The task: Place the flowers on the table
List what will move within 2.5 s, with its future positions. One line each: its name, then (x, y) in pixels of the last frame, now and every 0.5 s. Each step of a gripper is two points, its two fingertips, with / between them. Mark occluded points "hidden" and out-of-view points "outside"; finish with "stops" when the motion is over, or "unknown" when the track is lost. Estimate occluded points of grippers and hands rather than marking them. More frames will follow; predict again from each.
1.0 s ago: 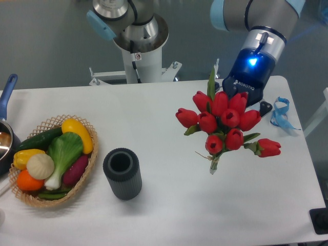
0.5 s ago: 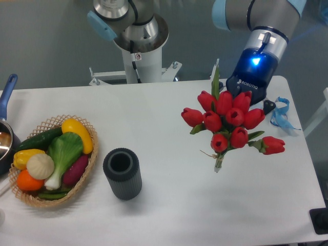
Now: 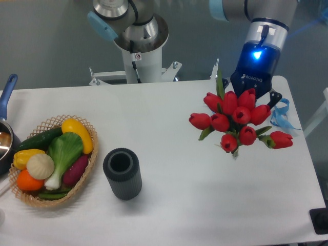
red tulip bouquet: (238, 120) (224, 142) (215, 164) (208, 181) (204, 186) (202, 186)
gripper: (243, 131)/(227, 126) (237, 140)/(224, 136) (229, 160)/(220, 154) (221, 173)/(213, 166) (235, 186)/(212, 167) (275, 156)/(243, 140)

